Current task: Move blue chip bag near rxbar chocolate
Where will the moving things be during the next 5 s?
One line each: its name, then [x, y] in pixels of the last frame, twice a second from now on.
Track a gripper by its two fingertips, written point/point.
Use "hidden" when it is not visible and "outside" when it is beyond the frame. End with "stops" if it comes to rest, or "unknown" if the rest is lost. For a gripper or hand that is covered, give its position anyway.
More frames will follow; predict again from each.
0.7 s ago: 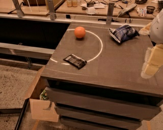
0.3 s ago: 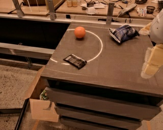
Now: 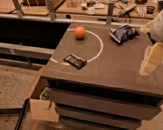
blue chip bag: [124, 34] [124, 34] [124, 34] [124, 34] [124, 34] [124, 34] [124, 34] [124, 34] [124, 34] [121, 32] [119, 31]
robot gripper: [143, 73]/[140, 30] [137, 60]/[147, 23] [134, 52]/[151, 20] [131, 46]/[154, 20] [125, 45]/[149, 21] [117, 44]/[142, 23] [113, 44]/[136, 25] [111, 44]/[132, 26] [108, 44]/[128, 27] [111, 40]/[121, 31] [113, 37]/[118, 32]

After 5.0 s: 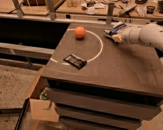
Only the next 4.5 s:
blue chip bag: [119, 31] [117, 31] [114, 31] [111, 33] [105, 36] [101, 41] [97, 48] [94, 53] stops
robot gripper: [113, 37]/[118, 32] [113, 35]/[117, 31] [113, 33]/[116, 30] [112, 33]/[114, 31] [107, 37]/[110, 34] [103, 41]/[106, 38] [98, 48]/[103, 40] [95, 55]/[104, 39] [98, 57]/[114, 33] [109, 48]/[129, 24]

